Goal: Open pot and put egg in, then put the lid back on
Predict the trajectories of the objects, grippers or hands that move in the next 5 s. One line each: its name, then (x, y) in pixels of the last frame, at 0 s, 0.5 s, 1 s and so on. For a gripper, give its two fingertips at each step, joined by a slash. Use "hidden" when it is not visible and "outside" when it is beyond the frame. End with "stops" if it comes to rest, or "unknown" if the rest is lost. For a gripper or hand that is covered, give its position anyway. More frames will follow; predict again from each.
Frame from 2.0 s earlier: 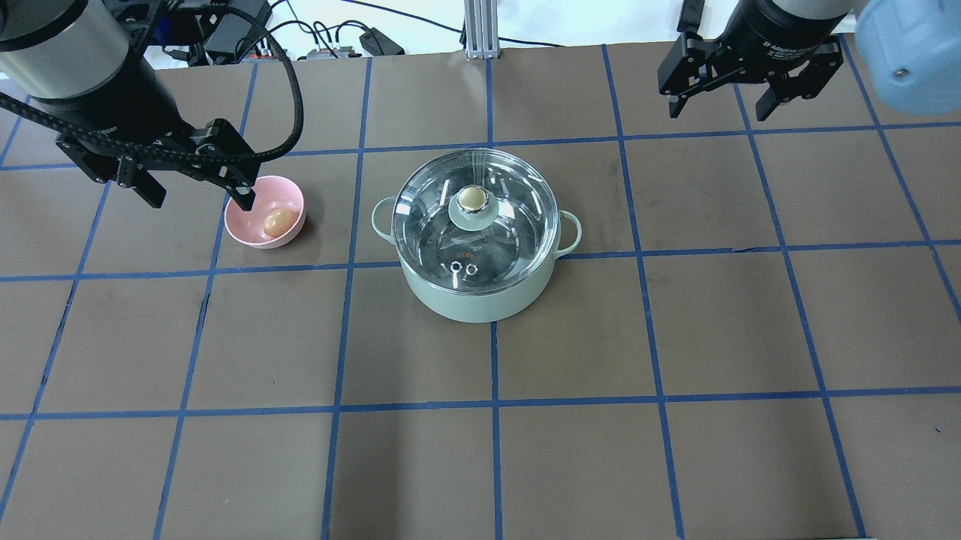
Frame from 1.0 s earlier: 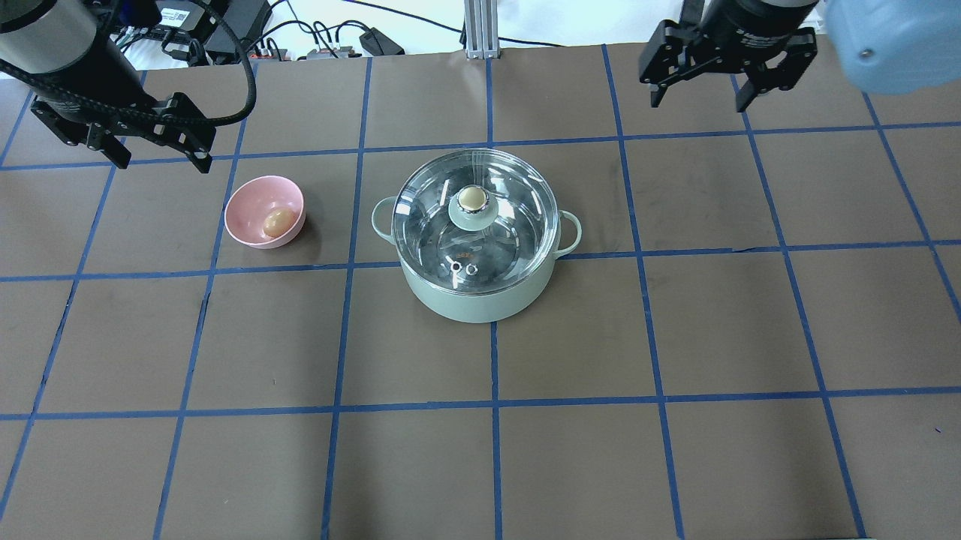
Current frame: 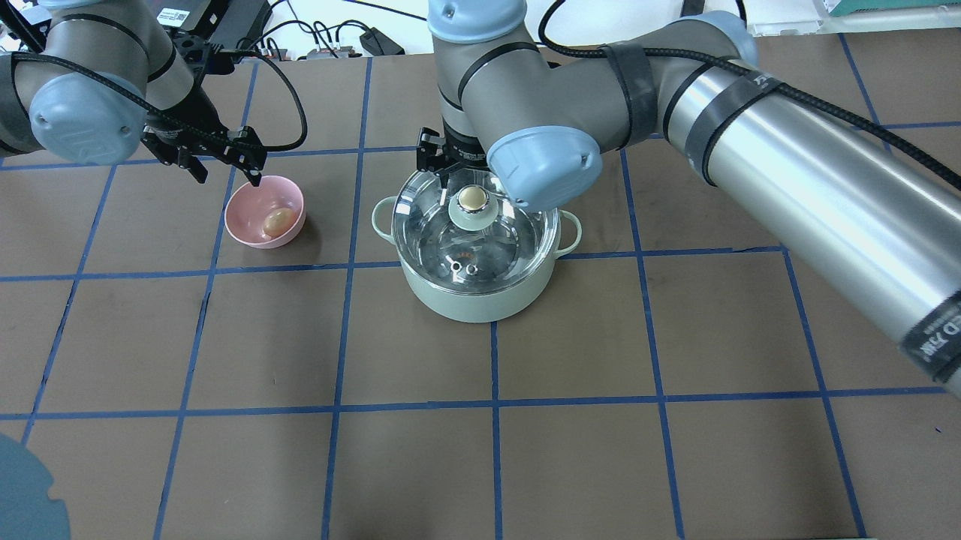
glass pot lid: (475, 220) (475, 220) (477, 219) (476, 216) (503, 202) (581, 184) (662, 170) stops
brown egg: (278, 222) (278, 222) (278, 222) (278, 222) (278, 222) (278, 222) (278, 222) (274, 223) (269, 220) (262, 205) (299, 178)
robot's left gripper: (206, 179)/(256, 181) (220, 180)/(267, 185) (230, 182)/(275, 187) (241, 193)/(284, 197) (244, 199)/(287, 201) (251, 206)/(291, 208) (255, 210)/(289, 212) (256, 217)/(291, 219) (261, 215)/(283, 216) (242, 197)/(267, 198) (258, 161)/(287, 161)
robot's right gripper: (452, 182)/(515, 191) (450, 196)/(511, 204) (459, 199)/(501, 205) (462, 195)/(495, 199) (473, 177)/(509, 181) (576, 145)/(620, 149) (646, 134)/(693, 138) stops

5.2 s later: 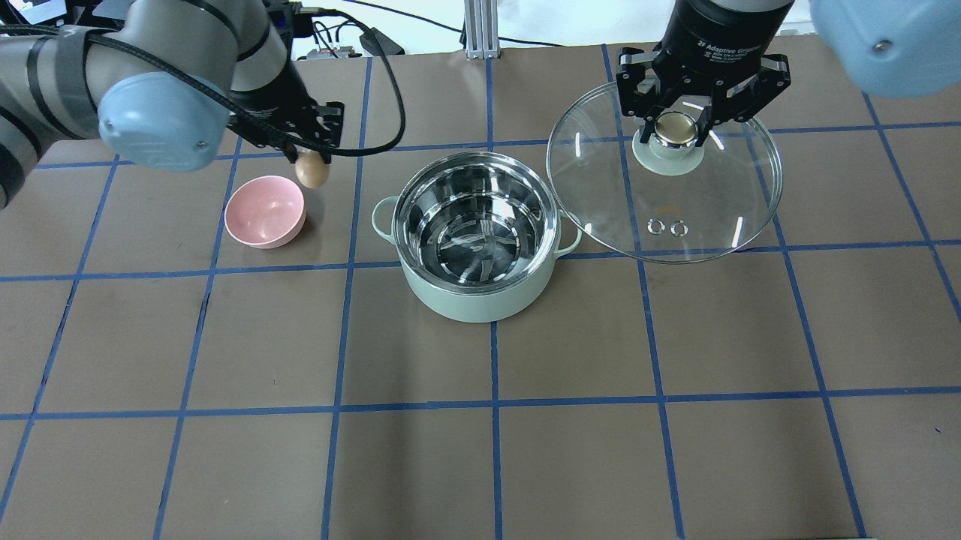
glass pot lid: (665, 170) (665, 170) (665, 170) (665, 170) (649, 170) (605, 179) (512, 203) (478, 213) stops
brown egg: (312, 168) (433, 182) (468, 212) (476, 211) (475, 198) (473, 199) (473, 199) hidden hidden hidden hidden
robot's left gripper: (297, 158)/(327, 158) (419, 176)/(449, 172) (453, 199)/(481, 197) (444, 191)/(487, 188) (360, 167)/(425, 164) (255, 175)/(330, 182) (230, 193)/(311, 202) (259, 203)/(337, 206) (256, 204)/(334, 207) (216, 197)/(293, 201) (212, 206)/(289, 209)
robot's right gripper: (648, 135)/(695, 138) (648, 135)/(695, 138) (648, 135)/(695, 138) (648, 134)/(695, 137) (644, 134)/(690, 137) (586, 144)/(629, 147) (493, 175)/(531, 180) (461, 187)/(496, 191) (461, 196)/(495, 199) stops

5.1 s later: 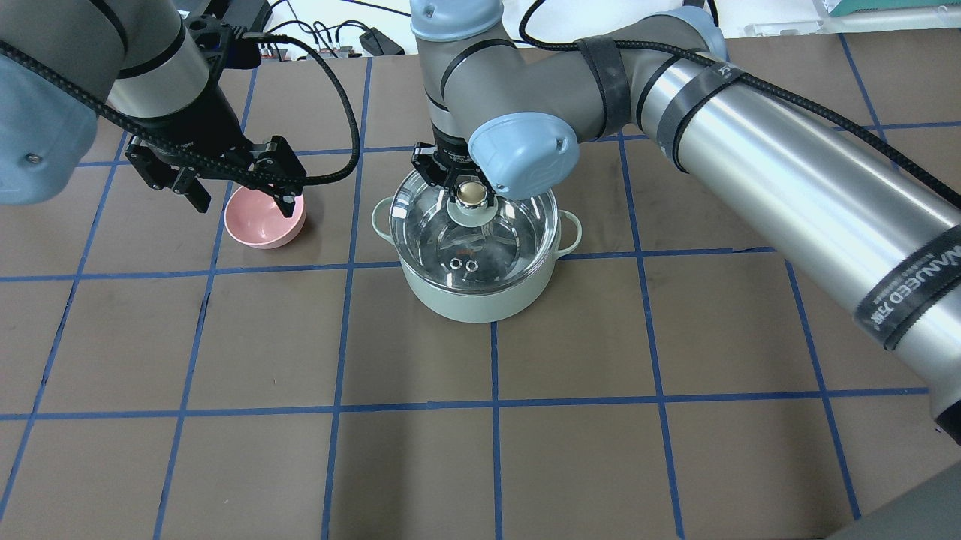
robot's left gripper: (212, 207)/(289, 210) (211, 208)/(288, 211) (213, 208)/(290, 211) (216, 208)/(292, 210) (216, 208)/(293, 211) (216, 208)/(293, 211) (216, 208)/(293, 211) (223, 208)/(299, 210) (231, 209)/(306, 210) stops
robot's right gripper: (459, 197)/(492, 200) (460, 198)/(493, 201) (459, 195)/(491, 198) (458, 196)/(491, 198) (450, 194)/(499, 198) (446, 178)/(511, 184) (524, 146)/(602, 154) (597, 127)/(681, 133) stops

